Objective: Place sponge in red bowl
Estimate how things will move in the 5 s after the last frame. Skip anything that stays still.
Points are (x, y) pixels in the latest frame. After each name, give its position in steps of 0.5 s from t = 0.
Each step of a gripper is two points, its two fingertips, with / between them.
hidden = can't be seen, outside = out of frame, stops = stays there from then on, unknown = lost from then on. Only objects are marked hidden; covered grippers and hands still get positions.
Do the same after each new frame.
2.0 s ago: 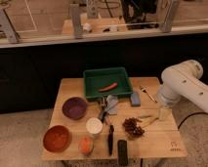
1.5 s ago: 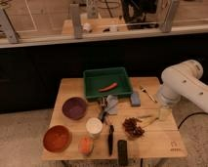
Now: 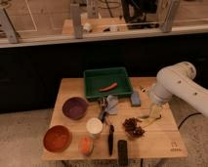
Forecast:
blue sponge: (135, 99) (135, 99) (135, 99) (135, 99) (135, 99) (135, 99) (135, 99) (135, 99) (134, 98) (141, 97) (145, 96)
robot's right gripper: (152, 117)/(145, 94) (147, 111)/(142, 91) (147, 109)/(142, 89) (144, 106)/(141, 87) (139, 105)/(136, 89) (138, 104)/(136, 89) (139, 105)/(135, 89) (138, 106)/(134, 90) (136, 104)/(134, 94) (144, 102)/(141, 92) (150, 98)/(149, 94)

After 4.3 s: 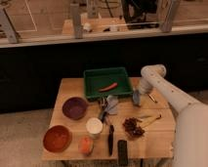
blue sponge: (136, 98) (149, 95) (140, 98) (124, 102) (114, 104) (106, 106) (98, 109) (81, 116) (73, 126) (65, 136) (57, 136)
robot's right gripper: (139, 103)/(136, 94) (151, 100)/(150, 92) (143, 99)/(143, 97) (125, 101)/(124, 100) (115, 104)/(114, 103) (114, 104)/(113, 103) (99, 107)/(98, 106) (77, 113)/(76, 113) (70, 126)/(69, 126) (68, 135)/(60, 134) (67, 136)/(43, 135)

